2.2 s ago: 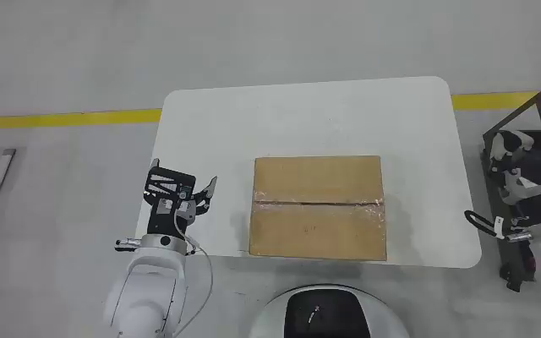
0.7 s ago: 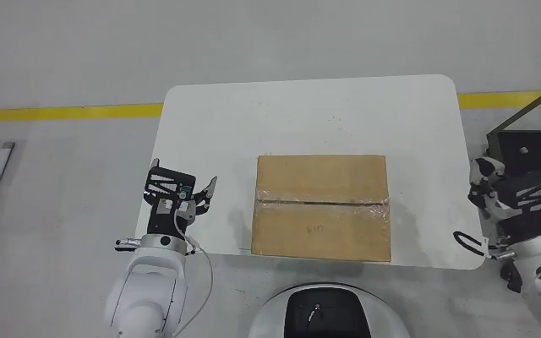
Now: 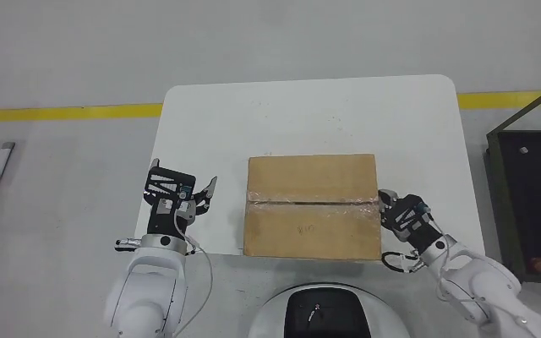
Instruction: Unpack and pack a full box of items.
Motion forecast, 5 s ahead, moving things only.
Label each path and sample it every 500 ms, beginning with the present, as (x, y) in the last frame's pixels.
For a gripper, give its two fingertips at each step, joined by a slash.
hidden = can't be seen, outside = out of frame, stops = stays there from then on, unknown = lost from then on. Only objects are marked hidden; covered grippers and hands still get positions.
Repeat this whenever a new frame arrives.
brown cardboard box: (312, 207) (298, 207) stops
clear packing tape strip: (312, 204) (298, 204) (298, 204) (298, 204) (298, 204) (293, 205) (279, 206) (265, 208) (229, 206) (177, 204) hidden
robot's left gripper: (151, 162)/(220, 180) (151, 160)/(220, 179) (255, 153)/(312, 202) (264, 158)/(320, 208) (337, 187)/(381, 250) (334, 185)/(374, 240) (340, 192)/(358, 218) (331, 190)/(331, 191) (203, 161)/(203, 162) (135, 180)/(136, 180) (63, 181)/(130, 181)
robot's right gripper: (376, 192)/(376, 192) (375, 188)/(375, 187) (435, 174)/(435, 174) (444, 178)/(445, 178) (446, 179)/(446, 178) (449, 179)/(450, 178) (447, 176)/(447, 176) (444, 175)/(445, 175) (437, 174)/(438, 174) stops

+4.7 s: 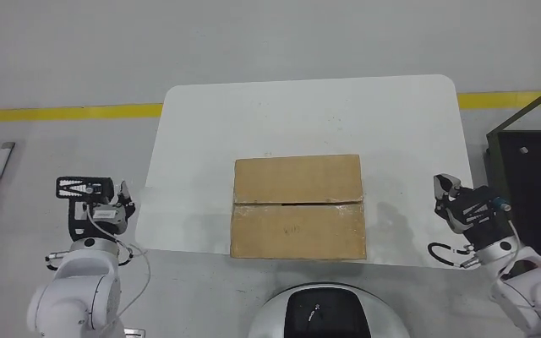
brown cardboard box: (298, 207) (298, 207) (298, 207) (298, 207) (298, 202) (300, 185) (298, 168) (295, 160) stops
robot's left gripper: (109, 182)/(128, 183) (58, 171)/(139, 176) (247, 162)/(297, 206) (282, 167)/(316, 212) (279, 156)/(303, 189) (293, 135)/(297, 142) (277, 63)/(292, 118) (272, 47)/(278, 104) (285, 45)/(281, 101) (289, 49)/(291, 105) (261, 85)/(291, 138)
robot's right gripper: (435, 175)/(436, 175) (437, 175)/(438, 175) (438, 175)/(439, 174) (446, 176)/(447, 175) (449, 175)/(449, 174) (452, 173)/(453, 173) (460, 175)/(460, 175) (463, 176)/(464, 176) (461, 178)/(461, 178) (459, 176)/(460, 176) (435, 171)/(435, 171)

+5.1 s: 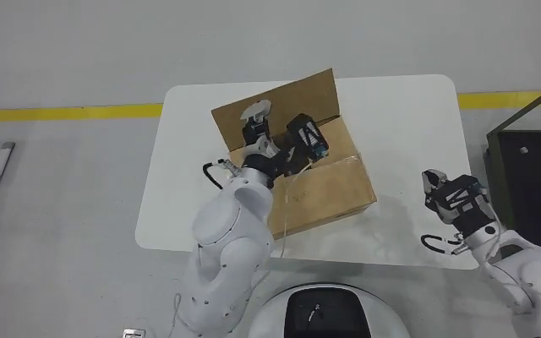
brown cardboard box: (295, 159) (295, 159) (290, 165) (290, 165) (290, 165) (290, 165) (290, 165) (290, 166) (290, 167) (285, 161) (282, 159)
small gray bottle: hidden (295, 188) (287, 195) (287, 195) (287, 195) (287, 195) (287, 195) (286, 196) (286, 196) (285, 192) (283, 191)
robot's left gripper: (256, 99)/(292, 151) (221, 161)/(275, 198) (193, 164)/(253, 193) (171, 165)/(235, 188) (171, 165)/(235, 188) (171, 165)/(235, 188) (171, 165)/(235, 188) (171, 165)/(235, 188) (171, 165)/(235, 188) (158, 154)/(229, 174) (173, 136)/(242, 164)
robot's right gripper: (424, 172)/(424, 172) (369, 182)/(369, 181) (354, 206)/(354, 206) (387, 192)/(388, 192) (407, 175)/(407, 175) (389, 172)/(389, 172) (364, 181)/(369, 171) (337, 191)/(345, 175) (337, 216)/(340, 202) (335, 200)/(335, 199) (335, 200)/(335, 200)

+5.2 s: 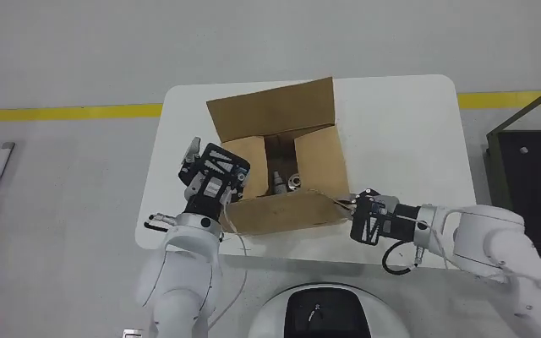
brown cardboard box: (282, 160) (283, 160) (282, 163) (285, 177) (287, 184) (287, 184) (291, 178) (296, 171) stops
robot's left gripper: (188, 140)/(251, 171) (205, 148)/(260, 185) (215, 157)/(265, 199) (197, 151)/(256, 188) (199, 149)/(257, 187) (201, 150)/(258, 187) (196, 147)/(255, 184) (186, 148)/(248, 182) (185, 150)/(247, 182) (165, 150)/(231, 177) (160, 147)/(227, 176)
robot's right gripper: (335, 201)/(335, 200) (331, 215)/(336, 197) (369, 169)/(369, 168) (328, 197)/(328, 197) (327, 197)/(327, 197) (329, 184)/(329, 183) (323, 123)/(324, 123) (334, 141)/(345, 120) (337, 150)/(344, 127) (318, 145)/(325, 118) (321, 149)/(333, 105)

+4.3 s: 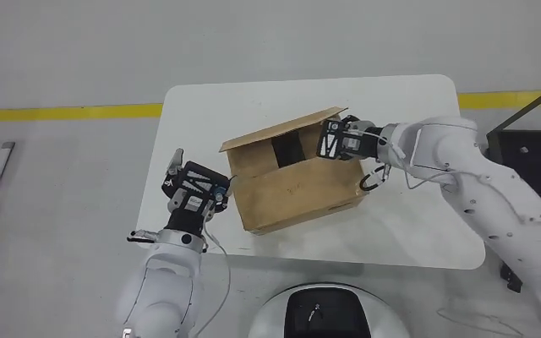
brown cardboard box: (296, 171) (296, 170) (297, 168) (299, 165) (299, 165) (299, 168) (298, 172) (298, 169) (298, 158) stops
small gray bottle: hidden hidden hidden hidden hidden hidden hidden (288, 192) (285, 180) stops
robot's left gripper: (172, 150)/(237, 179) (161, 148)/(229, 176) (156, 146)/(224, 175) (153, 145)/(221, 174) (147, 145)/(217, 173) (140, 144)/(211, 171) (143, 139)/(214, 168) (146, 139)/(215, 168) (150, 137)/(218, 168) (152, 134)/(220, 166) (156, 132)/(222, 165)
robot's right gripper: (321, 145)/(327, 120) (323, 147)/(334, 108) (322, 155)/(335, 106) (319, 148)/(327, 105) (314, 144)/(316, 112) (302, 117)/(302, 117) (306, 117)/(306, 117) (321, 115)/(321, 115) (332, 110)/(334, 106) (335, 116)/(346, 104) (343, 116)/(343, 115)

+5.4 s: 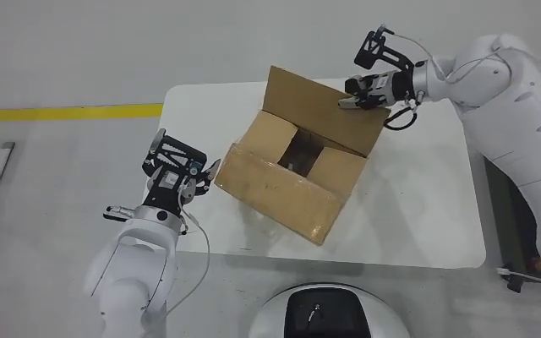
brown cardboard box: (302, 155) (302, 155) (302, 155) (302, 155) (302, 155) (301, 154) (300, 148) (298, 142) stops
small gray bottle: (285, 181) (285, 181) (285, 181) (285, 181) (285, 181) (286, 180) (289, 178) (292, 176) stops
robot's left gripper: (156, 131)/(222, 164) (162, 131)/(227, 165) (159, 132)/(224, 167) (157, 135)/(223, 169) (159, 137)/(225, 172) (157, 138)/(224, 172) (123, 121)/(204, 152) (129, 120)/(209, 153) (139, 123)/(215, 158) (176, 121)/(241, 162) (201, 130)/(257, 176)
robot's right gripper: (339, 106)/(348, 91) (360, 73)/(375, 54) (344, 148)/(352, 136) (328, 187)/(336, 173) (319, 206)/(327, 189) (318, 192)/(318, 191) (340, 169)/(340, 169) (342, 168)/(342, 168) (338, 189)/(338, 189) (339, 217)/(341, 188) (346, 233)/(346, 204)

